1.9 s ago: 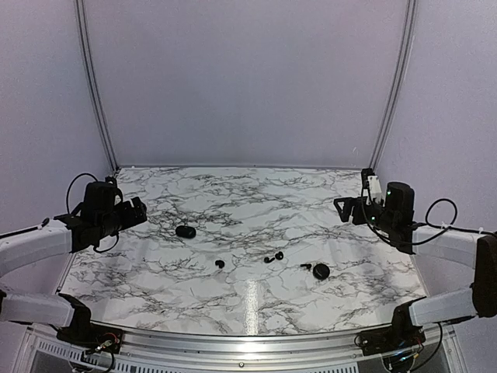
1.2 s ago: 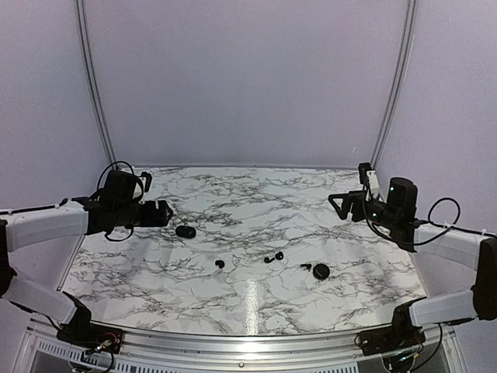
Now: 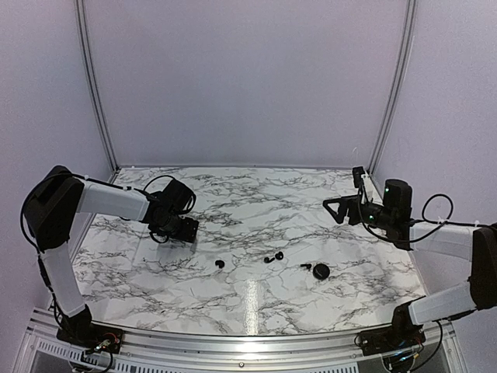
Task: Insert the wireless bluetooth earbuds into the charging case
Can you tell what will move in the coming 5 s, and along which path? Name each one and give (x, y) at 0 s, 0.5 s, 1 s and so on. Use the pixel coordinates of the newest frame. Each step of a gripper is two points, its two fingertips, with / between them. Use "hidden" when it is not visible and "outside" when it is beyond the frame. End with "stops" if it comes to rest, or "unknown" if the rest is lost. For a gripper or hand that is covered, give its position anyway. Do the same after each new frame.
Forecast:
black oval charging case: (186, 232) (185, 232) (185, 234) (205, 232) (218, 238) (225, 253) (231, 267) (236, 274) (233, 273) (231, 250) (229, 221)
robot's left gripper: (172, 231)/(193, 236) (173, 230)/(192, 235) (173, 231)/(191, 237) (198, 242)/(211, 261) (214, 242)/(221, 269) (218, 253)/(222, 281) (223, 260)/(224, 288) (227, 261)/(227, 289) (226, 256)/(228, 290) (192, 229)/(212, 268) (200, 221)/(221, 246)
robot's right gripper: (324, 203)/(341, 200) (322, 197)/(339, 193) (318, 201)/(333, 198) (285, 222)/(293, 220) (262, 243)/(264, 243) (243, 265)/(246, 264) (235, 272)/(237, 273) (234, 275)/(235, 276) (234, 275)/(235, 276) (235, 248)/(235, 247) (232, 230)/(231, 225)

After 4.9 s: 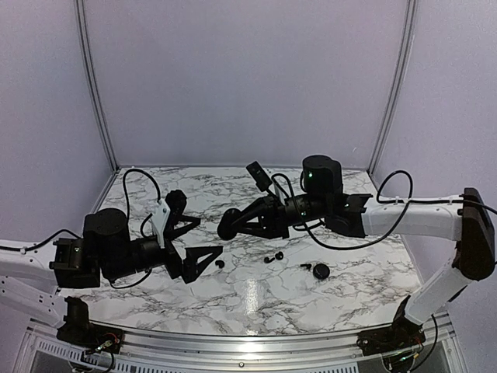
black oval charging case: (229, 224) (228, 213) (227, 203) (226, 192) (218, 176) (215, 172) (213, 171) (212, 173) (212, 175) (210, 176) (204, 178)
robot's left gripper: (198, 221)/(220, 249) (198, 215)/(217, 232) (182, 206)/(201, 219) (184, 219)/(193, 244) (202, 195)/(208, 219) (211, 194)/(216, 215) (206, 185)/(213, 203) (209, 186)/(215, 202) (209, 185)/(215, 197) stops
robot's right gripper: (233, 228)/(232, 224) (230, 231)/(229, 225) (231, 230)/(228, 225) (235, 200)/(232, 194) (225, 182)/(222, 175) (221, 182)/(218, 175) (221, 181)/(218, 174) (219, 183)/(216, 176) (218, 185)/(216, 178) stops

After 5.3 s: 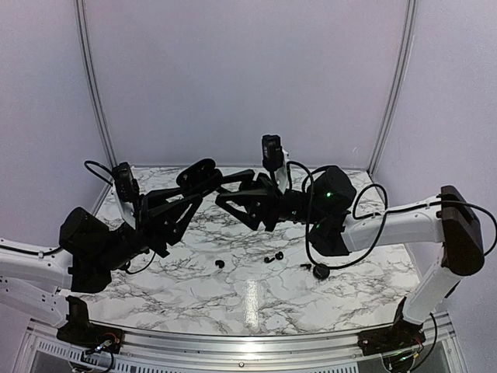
black oval charging case: (200, 179) (201, 210) (206, 229) (208, 232) (210, 235) (210, 231) (208, 223) (207, 217) (208, 217) (208, 216) (208, 220)
robot's left gripper: (197, 189)/(200, 197) (194, 220)/(195, 229) (200, 235)/(202, 244) (203, 239)/(205, 248) (203, 238)/(205, 247) (203, 238)/(205, 247) (200, 227)/(205, 245) (201, 217)/(206, 233) (206, 217)/(211, 229) (207, 215)/(209, 223) (206, 220)/(209, 228)
robot's right gripper: (218, 198)/(213, 183) (221, 222)/(217, 204) (224, 243)/(220, 229) (223, 246)/(219, 235) (221, 243)/(219, 235) (221, 242)/(219, 235) (219, 232)/(217, 225) (219, 223)/(217, 216) (219, 222)/(217, 215) (219, 222)/(217, 216) (221, 228)/(218, 211)

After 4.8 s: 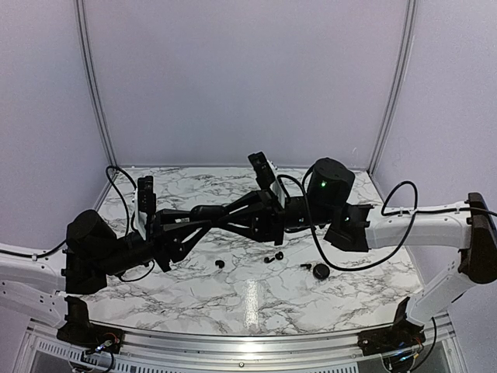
black oval charging case: (208, 215) (208, 226) (209, 235) (208, 235) (211, 240) (208, 238) (194, 246) (193, 271) (187, 272) (177, 265) (179, 267)
robot's left gripper: (207, 215)/(209, 223) (205, 228)/(207, 236) (206, 234)/(208, 243) (206, 235)/(208, 244) (206, 238)/(209, 247) (206, 242)/(208, 251) (187, 247)/(188, 256) (190, 272)/(191, 282) (184, 273)/(185, 284) (174, 266)/(175, 277) (176, 268)/(177, 278)
robot's right gripper: (219, 222)/(218, 215) (221, 225)/(218, 206) (213, 233)/(211, 215) (211, 233)/(211, 217) (213, 226)/(214, 211) (218, 214)/(222, 200) (241, 219)/(243, 206) (254, 227)/(258, 219) (245, 230)/(250, 224) (220, 252)/(225, 246) (223, 258)/(228, 254)

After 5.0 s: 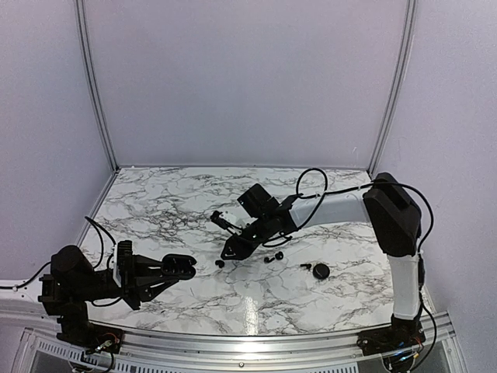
small black earbud: (220, 264) (220, 264) (220, 264) (220, 264) (220, 264) (219, 265) (219, 265) (221, 266) (227, 266) (220, 261) (214, 256)
robot's left gripper: (176, 268)/(177, 278) (176, 268)/(177, 278) (175, 267)/(176, 278) (174, 267)/(175, 277) (174, 267)/(175, 278) (174, 267)/(175, 278) (173, 267)/(175, 277) (173, 267)/(175, 278) (173, 268)/(174, 278) (176, 273)/(177, 284) (179, 278)/(179, 290)
robot's right gripper: (223, 258)/(228, 254) (222, 258)/(226, 254) (222, 260)/(226, 256) (221, 260)/(226, 256) (219, 261)/(223, 257) (218, 262)/(221, 259) (217, 264)/(220, 261) (216, 264)/(217, 263) (226, 261)/(227, 261) (245, 211)/(245, 210) (226, 242)/(226, 240)

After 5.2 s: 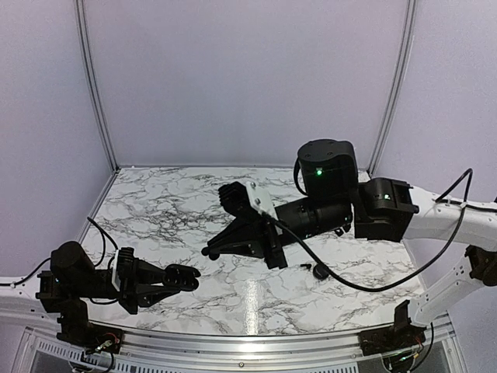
small black earbud: (211, 254) (194, 268) hidden hidden hidden hidden hidden hidden hidden hidden hidden
robot's right gripper: (211, 250)/(210, 248) (191, 266)/(191, 264) (187, 277)/(187, 275) (187, 274)/(187, 272) (187, 274)/(186, 272) (185, 279)/(184, 277) (185, 277)/(185, 275) (182, 271)/(181, 269) (168, 277)/(168, 275) stops

